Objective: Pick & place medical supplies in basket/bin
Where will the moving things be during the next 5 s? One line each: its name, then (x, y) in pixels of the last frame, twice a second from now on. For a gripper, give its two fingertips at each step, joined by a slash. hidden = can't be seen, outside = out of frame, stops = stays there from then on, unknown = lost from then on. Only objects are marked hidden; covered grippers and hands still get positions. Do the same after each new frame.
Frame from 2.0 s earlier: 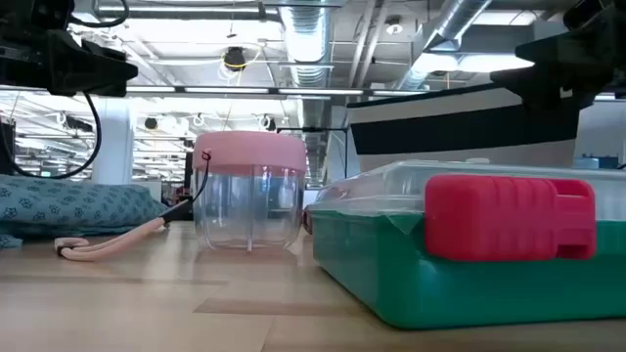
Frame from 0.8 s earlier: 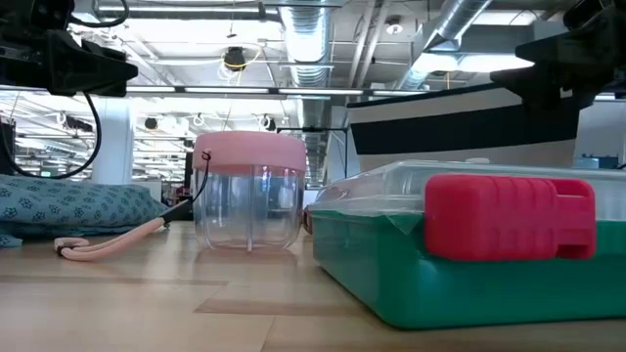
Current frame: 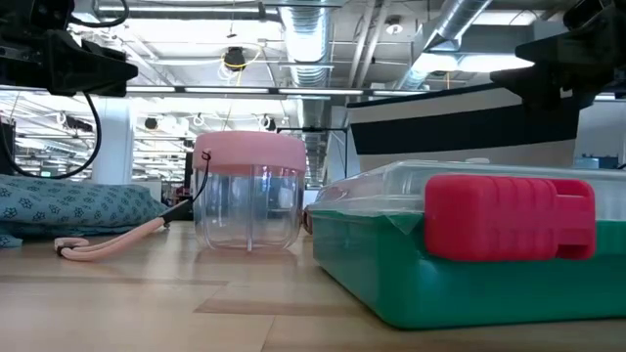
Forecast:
robot's left gripper: (134, 74)/(134, 74) (134, 74)/(134, 74) (130, 63)/(130, 63) (135, 59)/(135, 59) (154, 82)/(154, 82) (156, 72)/(156, 72) (172, 69)/(172, 69) (176, 82)/(176, 82) (176, 82)/(176, 82) (181, 79)/(181, 79) (181, 73)/(181, 73)
robot's right gripper: (514, 56)/(491, 77) (514, 56)/(491, 77) (515, 56)/(491, 77) (514, 56)/(491, 77) (515, 34)/(491, 56) (492, 49)/(480, 71) (480, 83)/(471, 103) outside/(474, 29) (518, 120)/(522, 131) (503, 127)/(518, 135) (502, 60)/(516, 85)

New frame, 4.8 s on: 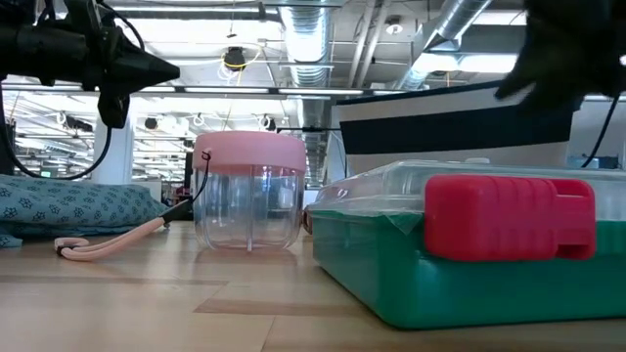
navy and white striped fabric basket: (459, 154) (454, 153) (445, 152) (445, 152) (442, 151) (439, 150) stops
robot's right gripper: (498, 94)/(514, 111) (512, 112)/(534, 128) (510, 142)/(539, 144) outside (586, 155)/(612, 160) (513, 126)/(540, 131) (477, 93)/(497, 102) (478, 139)/(500, 144) (464, 163)/(486, 167) (457, 179)/(472, 182) (414, 93)/(419, 102)

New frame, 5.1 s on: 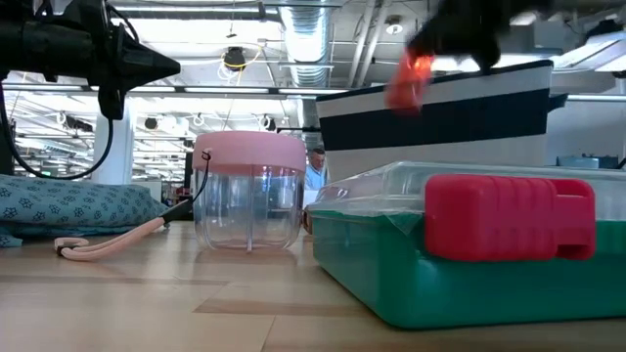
orange pill bottle: (410, 81) (464, 78) hidden hidden hidden hidden hidden hidden hidden hidden hidden
robot's left gripper: (182, 67)/(182, 67) (182, 57)/(182, 57) (182, 56)/(182, 56) (182, 56)/(182, 56) (182, 58)/(182, 58) (182, 58)/(182, 58) (182, 60)/(182, 60) (182, 72)/(182, 72) (182, 72)/(182, 71) (181, 57)/(182, 48) (181, 55)/(181, 47)
robot's right gripper: (406, 42)/(410, 52) (456, 45)/(463, 46) (440, 116)/(448, 114) (432, 132)/(443, 129) (407, 43)/(415, 46) (488, 30)/(491, 35) (529, 43)/(514, 64) (501, 88)/(482, 104) (469, 187)/(456, 190) (447, 248)/(442, 241) (413, 162)/(413, 163)

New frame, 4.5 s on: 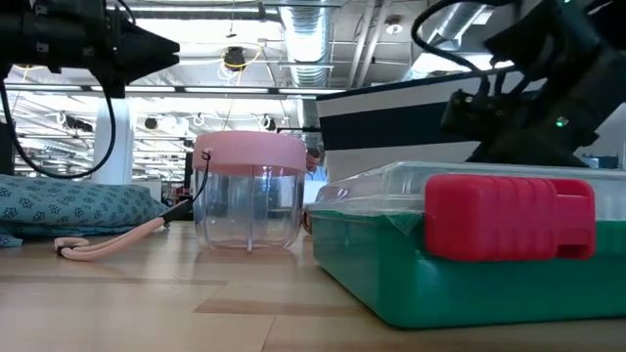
robot's left gripper: (181, 57)/(182, 48) (181, 55)/(181, 47) (180, 52)/(181, 43) (174, 36)/(175, 25) (174, 35)/(175, 25) (177, 31)/(178, 22) (205, 35)/(211, 30) (239, 125)/(252, 120) (253, 211)/(267, 210) (237, 221)/(250, 223) (215, 224)/(228, 227)
robot's right gripper: (447, 248)/(442, 241) (413, 162)/(413, 163) (459, 14)/(461, 15) (465, 69)/(473, 68) (446, 127)/(457, 124) (424, 13)/(429, 19) outside outside (460, 1)/(460, 9) (463, 5)/(464, 14) (474, 15)/(475, 23)

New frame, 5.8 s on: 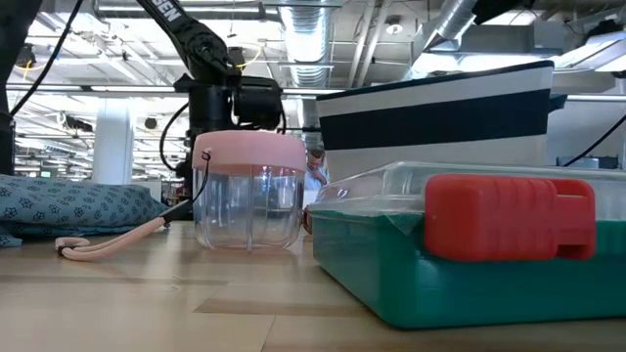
brown bottle: (331, 219) (331, 219) (331, 219) (331, 219) (331, 219) (331, 219) (331, 219) (331, 192) (333, 124) hidden hidden
robot's left gripper: (210, 225)/(218, 229) (313, 87)/(315, 85) (385, 75)/(389, 74) (381, 105)/(392, 103) (352, 21)/(362, 14) outside outside outside outside outside outside
robot's right gripper: (474, 15)/(475, 24) (476, 17)/(477, 25) (477, 18)/(477, 26) (481, 27)/(482, 34) (443, 26)/(441, 31) (369, 80)/(365, 82) (345, 183)/(341, 179) (334, 224)/(331, 220) (328, 179)/(327, 179) (373, 2)/(374, 3) (425, 89)/(428, 91)

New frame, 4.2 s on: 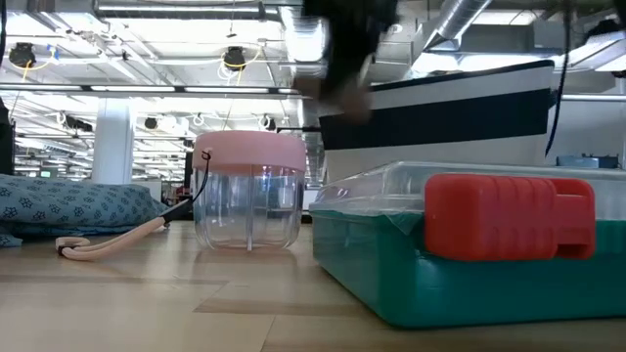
clear jar with pink lid and strap: (248, 192) (248, 192) (248, 192) (248, 192) (248, 192) (248, 192) (248, 192) (248, 192) hidden hidden (383, 86)
robot's left gripper: outside outside outside outside outside (147, 110)/(139, 84) (160, 248)/(145, 255) (158, 245)/(157, 246) outside outside (402, 81)/(403, 81)
robot's right gripper: (326, 93)/(324, 96) (415, 26)/(417, 26) (427, 117)/(430, 118) (418, 119)/(425, 122) (419, 4)/(423, 12) outside/(424, 3) (405, 17)/(407, 27) (403, 13)/(406, 24) (411, 11)/(412, 23) (468, 17)/(471, 27) (493, 7)/(497, 18)

